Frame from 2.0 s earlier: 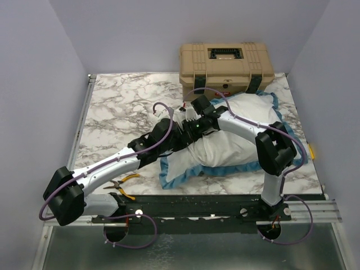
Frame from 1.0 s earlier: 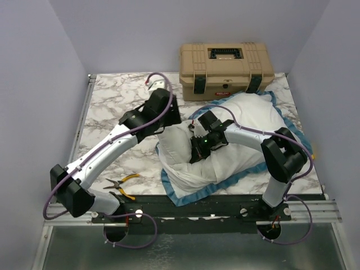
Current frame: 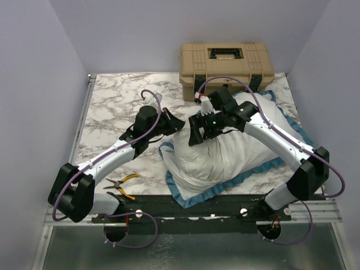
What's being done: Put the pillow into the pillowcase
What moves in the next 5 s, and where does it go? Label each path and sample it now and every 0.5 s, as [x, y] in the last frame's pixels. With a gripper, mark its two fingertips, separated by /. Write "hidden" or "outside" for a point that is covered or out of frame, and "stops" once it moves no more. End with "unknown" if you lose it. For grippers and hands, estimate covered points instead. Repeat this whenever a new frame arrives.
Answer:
white pillow: [229, 140] [234, 139] [238, 139] [239, 139] [241, 138] [237, 139] [233, 139] [232, 138] [231, 136] [227, 137] [225, 137]
blue-trimmed pillowcase: [232, 148] [233, 147] [236, 147] [237, 147] [238, 146] [236, 147] [233, 147] [228, 146] [223, 144] [218, 145] [214, 145]
robot's left gripper: [187, 124]/[187, 124] [183, 125]/[191, 122] [168, 147]/[178, 139] [186, 158]/[191, 155] [192, 155]/[192, 155] [181, 139]/[181, 139] [181, 133]/[181, 133] [185, 116]/[185, 116] [185, 110]/[185, 110] [168, 111]/[168, 111] [171, 107]/[171, 107]
robot's right gripper: [190, 144]/[203, 138] [198, 144]/[198, 143] [208, 141]/[208, 141] [209, 141]/[210, 141] [210, 138]/[210, 138] [202, 136]/[202, 136] [190, 149]/[190, 149] [187, 152]/[187, 152] [180, 143]/[187, 142] [189, 136]/[202, 133] [176, 112]/[183, 110]

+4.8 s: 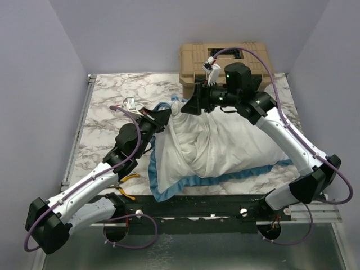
white pillow: [226, 137] [224, 137] [226, 137] [222, 135] [218, 134] hidden hidden hidden hidden hidden hidden
blue-trimmed pillowcase: [216, 145] [211, 144] [217, 144] [211, 138] [204, 133] [198, 128] [197, 130] [194, 125] [194, 127] [193, 129] [192, 130]
robot's left gripper: [170, 109]/[170, 109] [181, 104]/[181, 104] [183, 98]/[183, 98] [166, 108]/[166, 108] [178, 98]/[178, 98] [166, 93]/[168, 92] [149, 105]/[167, 99] [140, 133]/[156, 128] [216, 128]/[232, 129] [144, 119]/[163, 111] [107, 114]/[130, 107]
robot's right gripper: [181, 110]/[190, 107] [169, 126]/[175, 125] [175, 121]/[188, 119] [194, 125]/[208, 122] [166, 136]/[173, 137] [177, 131]/[191, 130] [234, 128]/[251, 135] [233, 112]/[233, 112] [250, 60]/[250, 60] [168, 103]/[172, 101] [177, 96]/[192, 87]

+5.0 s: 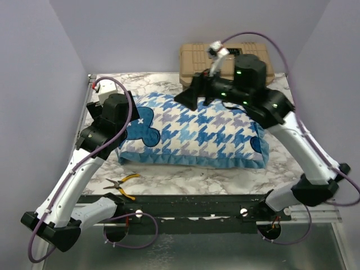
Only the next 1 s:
robot's left gripper: [106, 114]/[130, 107] [112, 125]/[132, 121] [114, 128]/[132, 125]
robot's right gripper: [175, 96]/[190, 87] [253, 123]/[272, 130] [252, 126]/[271, 131]

